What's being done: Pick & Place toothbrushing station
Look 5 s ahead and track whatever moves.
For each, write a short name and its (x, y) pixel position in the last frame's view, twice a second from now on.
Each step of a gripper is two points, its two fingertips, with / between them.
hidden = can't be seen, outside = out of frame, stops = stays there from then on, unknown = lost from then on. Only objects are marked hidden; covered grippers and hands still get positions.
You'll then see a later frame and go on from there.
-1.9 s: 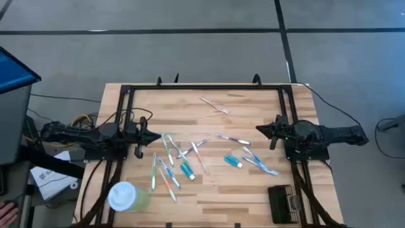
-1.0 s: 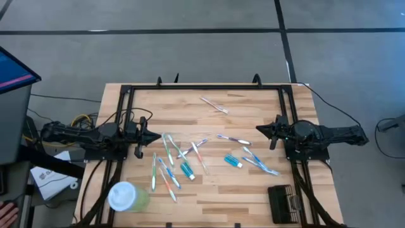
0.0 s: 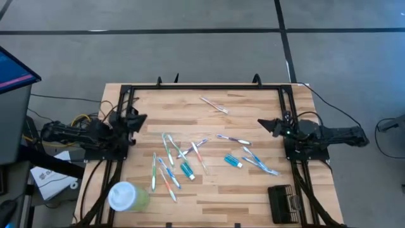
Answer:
robot's left gripper: (147, 115)/(147, 115) (141, 106)/(141, 106) (151, 108)/(151, 108) (164, 106)/(164, 106) (157, 92)/(157, 92) (170, 105)/(170, 105) (194, 133)/(194, 133) (212, 149)/(212, 149) (217, 151)/(217, 151) (218, 150)/(217, 153) (228, 152)/(224, 162)
robot's right gripper: (258, 119)/(258, 119) (262, 110)/(262, 110) (266, 105)/(266, 105) (260, 106)/(260, 106) (256, 111)/(256, 111) (247, 121)/(247, 121) (240, 136)/(240, 136) (239, 149)/(239, 149) (244, 162)/(244, 162) (246, 164)/(246, 164) (248, 167)/(248, 167)

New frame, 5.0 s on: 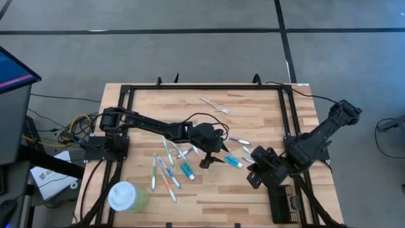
teal toothpaste tube: (233, 161) (233, 161) (233, 161) (233, 161) (234, 161) (234, 161) (234, 157) (235, 151) (237, 144) (230, 140) (225, 138)
robot's left gripper: (228, 152)/(224, 162) (231, 152)/(228, 161) (234, 157)/(230, 166) (232, 155)/(229, 163) (231, 157)/(227, 165) (230, 159)/(228, 165) (231, 157)/(229, 162) (236, 148)/(235, 154) (232, 140)/(232, 147) (223, 135)/(223, 142) (221, 136)/(221, 143)
robot's right gripper: (248, 167)/(248, 167) (252, 172)/(252, 172) (253, 173)/(253, 173) (253, 172)/(253, 172) (253, 173)/(253, 173) (252, 175)/(255, 172) (249, 173)/(256, 168) (248, 153)/(254, 153) (250, 142)/(255, 143) (242, 134)/(247, 137) (232, 135)/(237, 138)

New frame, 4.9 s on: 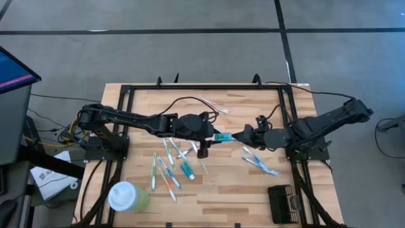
teal toothpaste tube: (225, 137) (225, 140) (225, 140) (225, 140) (225, 140) (225, 141) (225, 141) (225, 141) (224, 142) (226, 147) (233, 161)
robot's left gripper: (221, 135)/(221, 142) (222, 137)/(222, 144) (222, 136)/(222, 143) (222, 136)/(222, 143) (222, 137)/(222, 144) (221, 137)/(221, 144) (221, 137)/(221, 144) (221, 137)/(221, 144) (221, 137)/(221, 145) (215, 137)/(215, 148) (207, 129)/(207, 139)
robot's right gripper: (232, 135)/(237, 138) (231, 136)/(236, 139) (229, 137)/(233, 140) (229, 139)/(233, 141) (230, 140)/(232, 141) (228, 139)/(232, 142) (224, 139)/(228, 141) (225, 139)/(228, 141) (226, 141)/(228, 142) (226, 145)/(228, 146) (233, 161)/(235, 162)

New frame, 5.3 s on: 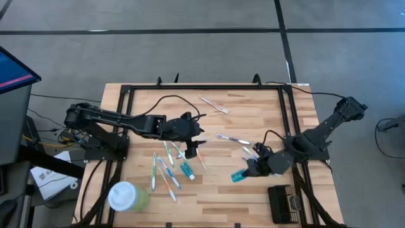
teal toothpaste tube: (241, 175) (270, 182) (282, 192) (291, 199) hidden hidden hidden hidden hidden hidden hidden
robot's left gripper: (204, 132)/(206, 142) (206, 136)/(210, 143) (207, 141)/(210, 147) (207, 141)/(211, 146) (207, 141)/(211, 146) (207, 145)/(210, 150) stops
robot's right gripper: (243, 175)/(246, 175) (272, 184)/(275, 183) (288, 202)/(291, 199) (291, 200)/(293, 196) (291, 200)/(293, 197) (291, 202)/(293, 198) (289, 204)/(291, 200) (287, 206)/(289, 202) (284, 201)/(286, 198) stops

